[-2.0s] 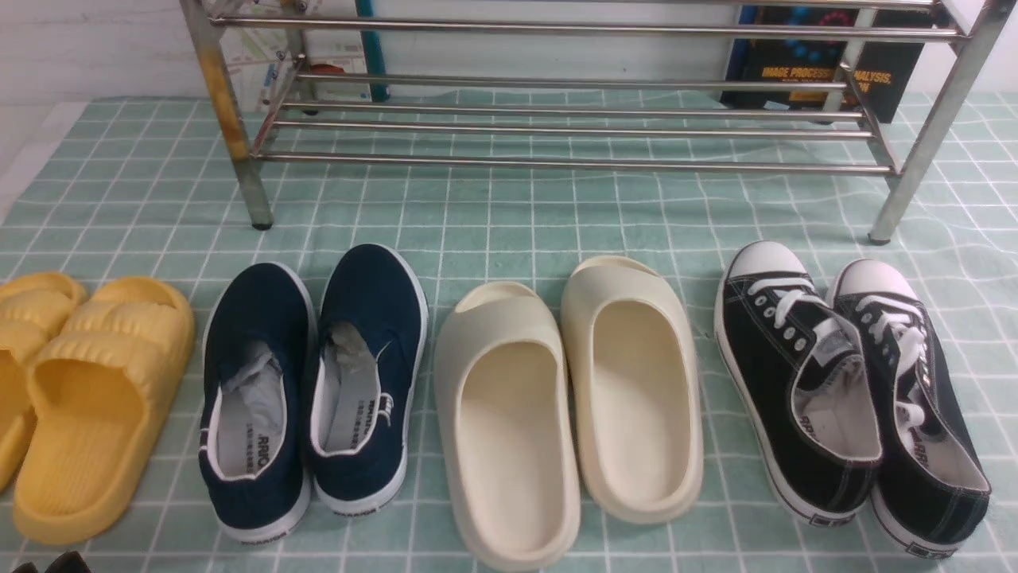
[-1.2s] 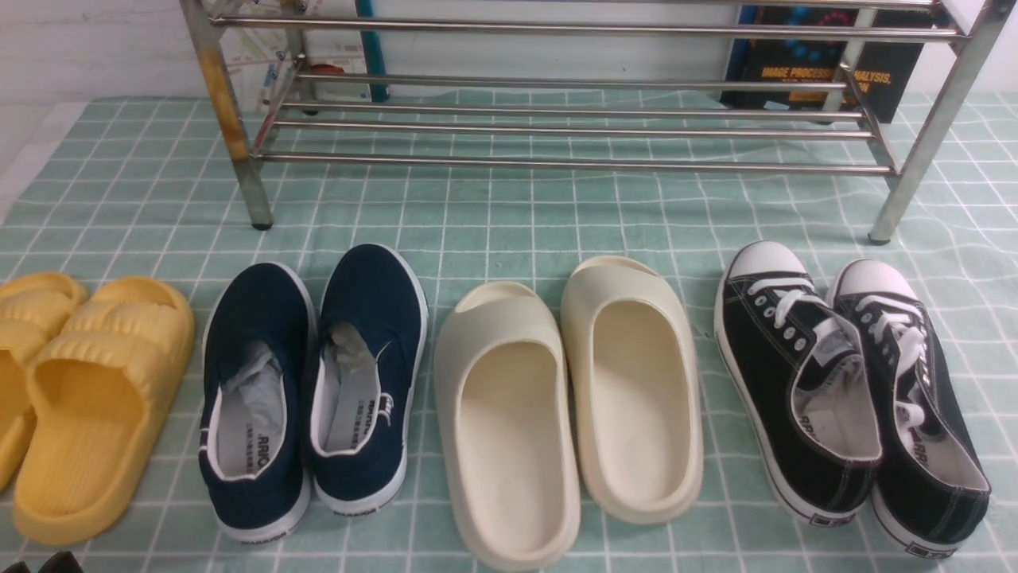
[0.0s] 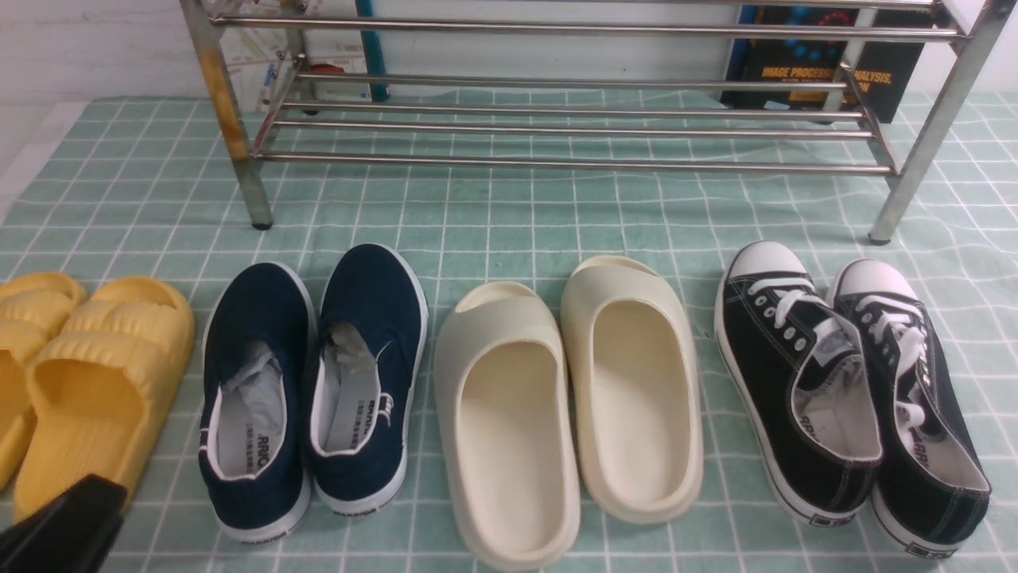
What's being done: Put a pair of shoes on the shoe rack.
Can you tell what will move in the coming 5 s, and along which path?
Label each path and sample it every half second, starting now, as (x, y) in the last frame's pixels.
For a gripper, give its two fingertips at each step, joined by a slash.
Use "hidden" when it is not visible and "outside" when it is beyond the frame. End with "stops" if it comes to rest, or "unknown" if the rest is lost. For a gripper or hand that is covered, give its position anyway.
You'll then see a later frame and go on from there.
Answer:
navy slip-on shoe: (258, 401) (258, 401) (258, 401) (258, 401) (258, 401) (260, 363) (266, 269) (286, 208) (315, 169) (344, 131) (336, 138)
robot's left gripper: (86, 525)/(86, 498) outside (75, 420)/(126, 405) (153, 448)/(210, 430) (166, 455)/(220, 446) (212, 474)/(227, 471) (191, 294)/(194, 294) (268, 233)/(271, 233) (317, 170)/(320, 170) (322, 158)/(333, 156) (302, 102)/(339, 98)

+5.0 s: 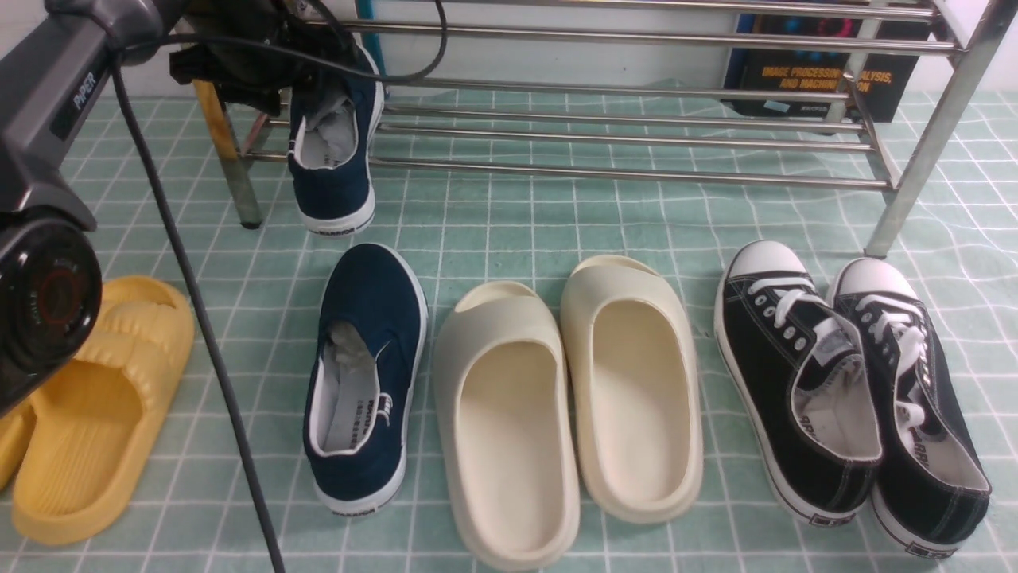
navy slip-on shoe: (336, 138) (336, 137) (336, 137) (336, 136) (337, 116) stops
robot's left gripper: (302, 102)/(339, 98) (270, 75)/(275, 74) (258, 77)/(258, 77) (363, 264)/(363, 264) (351, 161)/(351, 161) (330, 169)/(342, 170) (232, 10)/(289, 11) (191, 303)/(243, 299) (262, 412)/(304, 408) (298, 409)/(340, 410) (327, 431)/(353, 431)

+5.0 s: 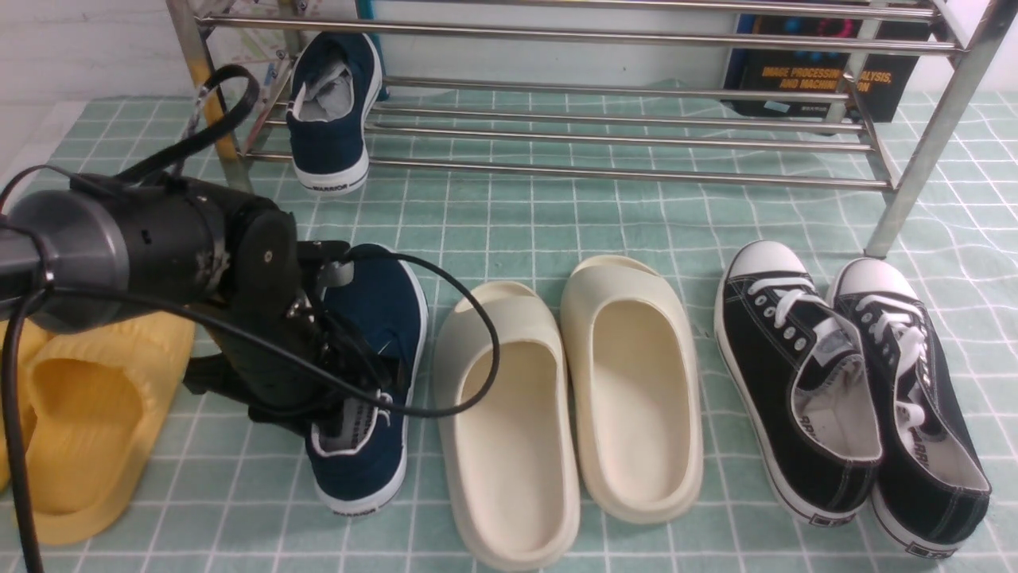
navy slip-on shoe: (364, 379) (407, 232) (417, 164) (425, 111) (427, 119) (428, 123) (431, 120) (437, 115) stops
robot's left gripper: (327, 431)/(353, 431) (367, 263)/(368, 263) (417, 200)/(418, 200) (423, 136)/(428, 134) (384, 101)/(423, 89) (435, 132)/(439, 132) (432, 191)/(432, 191) (395, 136)/(414, 137) outside outside/(5, 282) outside

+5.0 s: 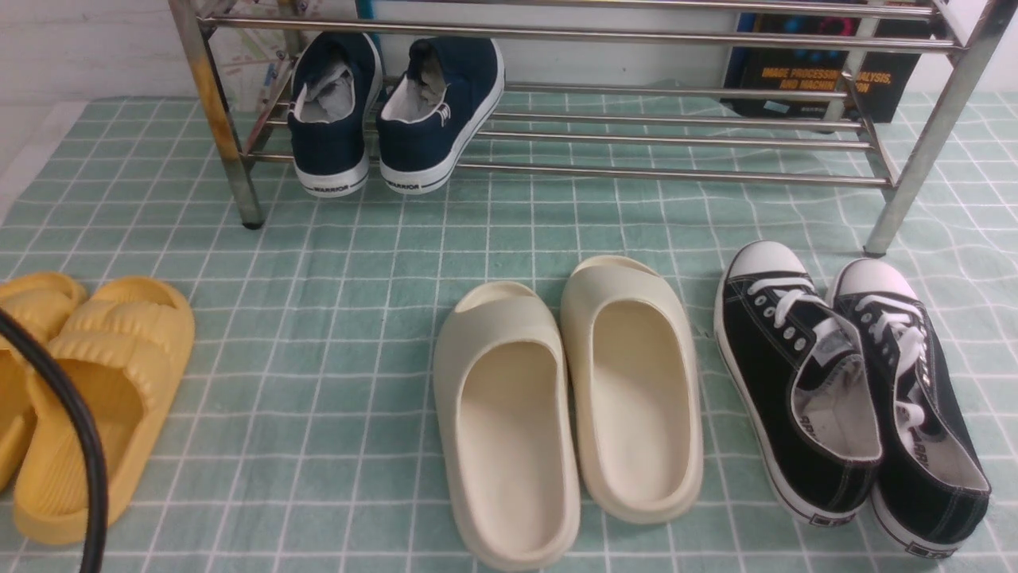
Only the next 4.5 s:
robot's left gripper: outside outside outside (40, 546)/(40, 546) outside outside stops

